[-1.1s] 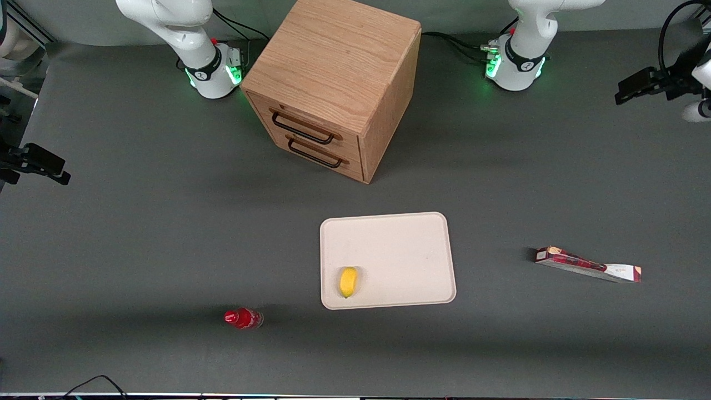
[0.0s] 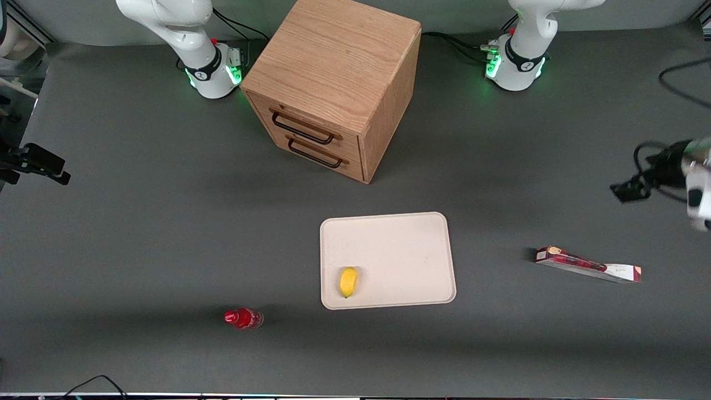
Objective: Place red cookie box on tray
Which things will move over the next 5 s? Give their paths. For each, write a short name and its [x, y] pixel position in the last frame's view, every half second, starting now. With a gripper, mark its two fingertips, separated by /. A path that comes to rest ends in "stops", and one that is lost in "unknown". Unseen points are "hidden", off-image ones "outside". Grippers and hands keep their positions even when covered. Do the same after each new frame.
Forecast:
red and white cookie box: [588, 264] [588, 264] [588, 264] [585, 261] [574, 250] [538, 244] [470, 245] [433, 246] stops
right gripper: [619, 200]/[611, 187] [604, 261]/[604, 249] [591, 277]/[595, 265] [587, 270]/[591, 260] [580, 261]/[587, 251] [544, 256]/[552, 248] [470, 256]/[480, 252] [438, 245]/[449, 243] [452, 221]/[467, 218] [519, 158]/[527, 150] [598, 86]/[598, 70]

